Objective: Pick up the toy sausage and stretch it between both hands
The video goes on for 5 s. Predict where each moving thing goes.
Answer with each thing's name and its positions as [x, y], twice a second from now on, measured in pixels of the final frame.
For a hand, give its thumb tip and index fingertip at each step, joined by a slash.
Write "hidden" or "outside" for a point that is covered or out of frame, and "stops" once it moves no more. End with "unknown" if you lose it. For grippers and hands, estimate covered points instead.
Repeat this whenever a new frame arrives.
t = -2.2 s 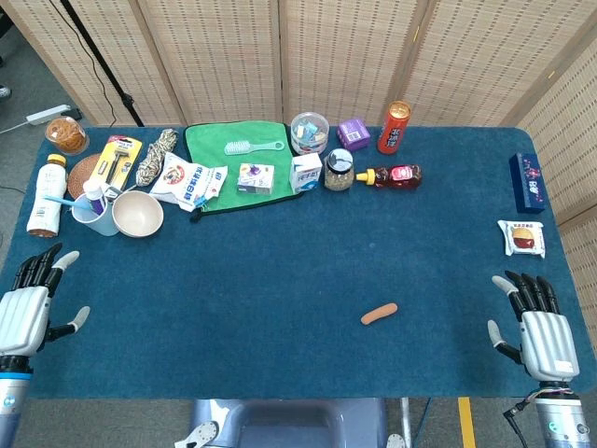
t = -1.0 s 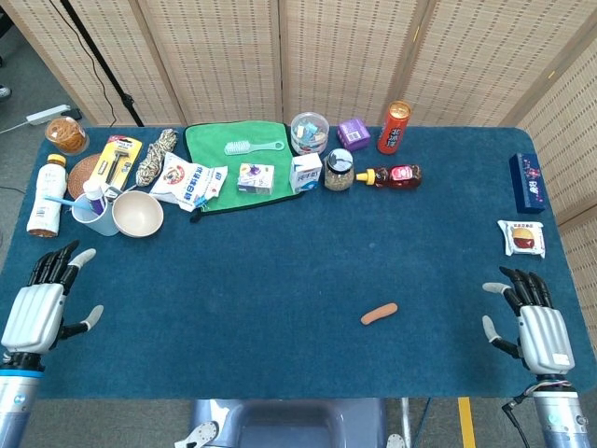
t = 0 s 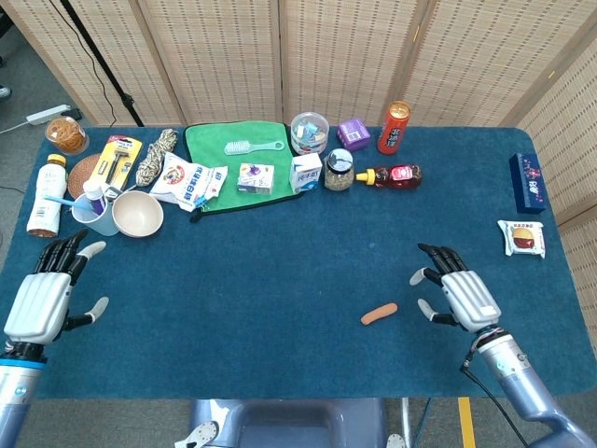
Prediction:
orange toy sausage: [379, 314] [379, 314] [379, 314] [379, 314] [379, 313] [379, 313] [378, 313] [375, 306] [373, 302] [363, 299] [347, 297]
left hand: [106, 299]/[104, 244] [106, 299]/[104, 244] [100, 295]/[96, 240] [99, 297]/[95, 243] [97, 298]/[93, 244] [97, 298]/[93, 244] [92, 297]/[87, 243] [98, 296]/[95, 243] [129, 293]/[136, 250] [180, 295]/[198, 266] [232, 301]/[255, 277]
right hand: [420, 301]/[411, 284] [396, 305]/[387, 290] [388, 311]/[378, 299] [390, 312]/[381, 300] [395, 313]/[387, 301] [397, 315]/[389, 303] [394, 315]/[389, 305] [392, 309]/[388, 300] [390, 306]/[387, 298] [380, 305]/[377, 296] [364, 303]/[361, 294]

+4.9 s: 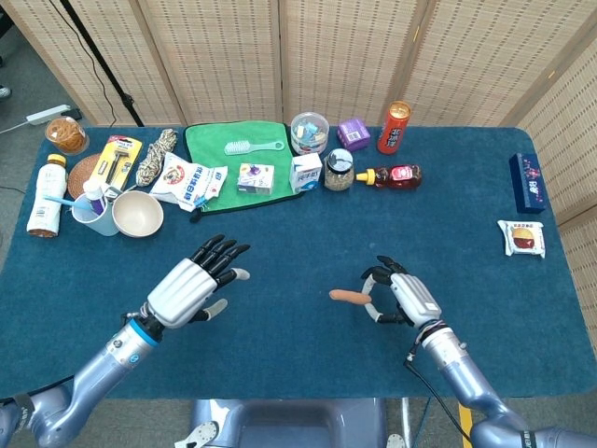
orange toy sausage: [351, 297] [333, 298] [317, 298] [308, 300] [305, 303] [306, 303] [306, 303] [307, 303] [310, 300] stops
left hand: [226, 301]/[248, 276] [259, 301]/[282, 280] [271, 303]/[293, 286] [282, 306]/[298, 292] [287, 307]/[304, 294] [290, 308]/[303, 297] [292, 308]/[304, 298] [294, 309]/[302, 301] [294, 306]/[301, 299] stops
right hand: [368, 303]/[365, 294] [351, 302]/[347, 293] [335, 302]/[331, 293] [326, 304]/[323, 295] [325, 306]/[320, 298] [325, 306]/[321, 297] [325, 305]/[321, 297] [326, 305]/[322, 296] [330, 303]/[326, 295] [331, 300]/[327, 293] [335, 297]/[330, 290]

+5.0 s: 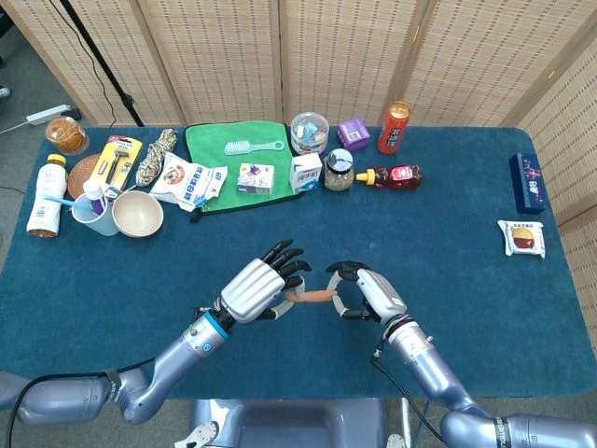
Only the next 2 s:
orange toy sausage: [311, 296] [312, 290] [301, 282] [285, 272] [215, 245]
left hand: [292, 301]/[299, 295] [283, 292]/[290, 286] [265, 276]/[271, 271] [235, 261]/[243, 256] [187, 245]/[193, 238]
right hand: [335, 297]/[330, 290] [344, 295]/[339, 289] [355, 297]/[350, 292] [370, 297]/[365, 294] [383, 300]/[378, 297]

